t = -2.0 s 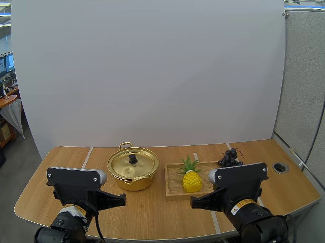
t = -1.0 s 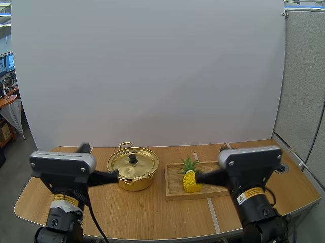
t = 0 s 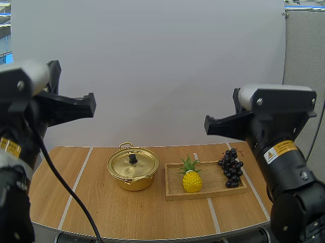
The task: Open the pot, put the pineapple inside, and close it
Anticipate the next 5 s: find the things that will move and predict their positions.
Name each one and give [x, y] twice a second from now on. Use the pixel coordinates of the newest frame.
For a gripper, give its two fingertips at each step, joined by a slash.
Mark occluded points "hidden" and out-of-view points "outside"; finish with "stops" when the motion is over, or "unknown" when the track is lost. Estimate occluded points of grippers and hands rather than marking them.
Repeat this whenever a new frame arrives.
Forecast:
robot's left gripper: [60, 73]/[60, 73] [72, 81]/[72, 81] [82, 92]/[82, 92] [89, 112]/[94, 111] [79, 122]/[108, 122] [78, 117]/[108, 119] [104, 137]/[125, 150] [116, 138]/[133, 148] [121, 149]/[136, 157] [128, 149]/[142, 157] [128, 154]/[143, 162]
robot's right gripper: [238, 93]/[238, 93] [233, 101]/[233, 101] [220, 106]/[220, 106] [212, 126]/[212, 126] [197, 129]/[225, 129] [195, 131]/[224, 132] stops

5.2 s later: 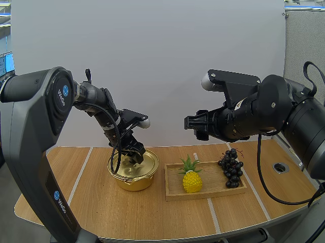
gold pot lid with black knob: [133, 163] [133, 161] [129, 116] [113, 37] hidden hidden hidden hidden hidden hidden hidden
robot's left gripper: [129, 154]/[142, 161] [133, 157]/[138, 160] [130, 109]/[136, 113] [109, 14]/[118, 18] outside stops
robot's right gripper: [195, 132]/[224, 133] [195, 132]/[224, 133] [195, 132]/[224, 133] [195, 132]/[224, 133] [187, 133]/[215, 134] [182, 158]/[206, 160] [178, 169]/[201, 169] [182, 175]/[205, 174] [180, 175]/[202, 175] [180, 181]/[202, 180] [180, 185]/[202, 185]

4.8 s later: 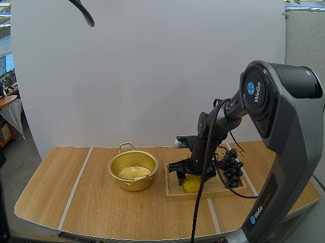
yellow toy pineapple: [191, 177] [190, 168] [180, 156] [157, 157] [134, 158] [136, 170] stops
robot's right gripper: [180, 185]/[202, 184] [182, 185]/[200, 184] [163, 152]/[182, 150] [132, 151]/[151, 147] [125, 167]/[143, 162] [127, 178]/[144, 173] [127, 182]/[146, 176] [124, 162]/[144, 156] [126, 143]/[149, 137] [146, 143]/[170, 133] [165, 139]/[166, 138]

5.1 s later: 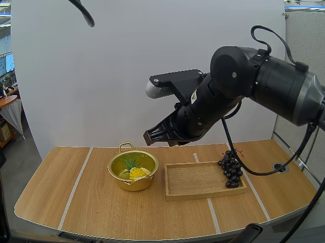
gold pot lid with black knob: hidden hidden hidden [100, 24] [117, 82] [121, 123] [129, 145] [134, 155] [134, 160] [134, 163] [133, 163]
robot's left gripper: outside outside outside outside/[104, 1] [114, 59]/[121, 64] [122, 116]/[128, 120] [128, 139]/[133, 143] [135, 147]/[140, 151] [134, 154]/[139, 158] [134, 156]/[139, 160] [130, 146]/[142, 157]

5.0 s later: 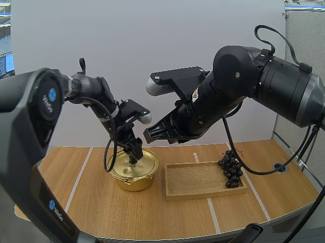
robot's left gripper: [130, 146]/[142, 157] [119, 78]/[134, 96] [87, 5]/[112, 36] [72, 7]/[95, 24] [80, 20]/[80, 20] [87, 80]/[87, 80] [80, 90]/[80, 90] [80, 88]/[80, 88] [81, 103]/[81, 103] [89, 135]/[89, 135] [93, 160]/[93, 160]
robot's right gripper: [170, 139]/[170, 139] [170, 139]/[170, 139] [169, 139]/[169, 139] [169, 139]/[169, 139] [180, 125]/[180, 125] [222, 88]/[222, 88] [270, 66]/[270, 66] [290, 54]/[290, 54] [251, 101]/[251, 101] [238, 133]/[238, 133] [225, 165]/[225, 165]

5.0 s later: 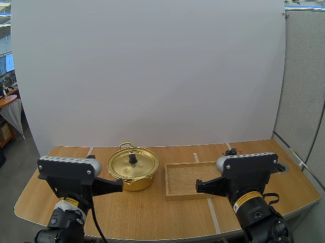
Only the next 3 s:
robot's left gripper: [93, 160]/[93, 160] [101, 173]/[102, 173] [101, 178]/[101, 178] stops
robot's right gripper: [225, 165]/[225, 165] [224, 184]/[224, 184] [221, 187]/[221, 187] stops

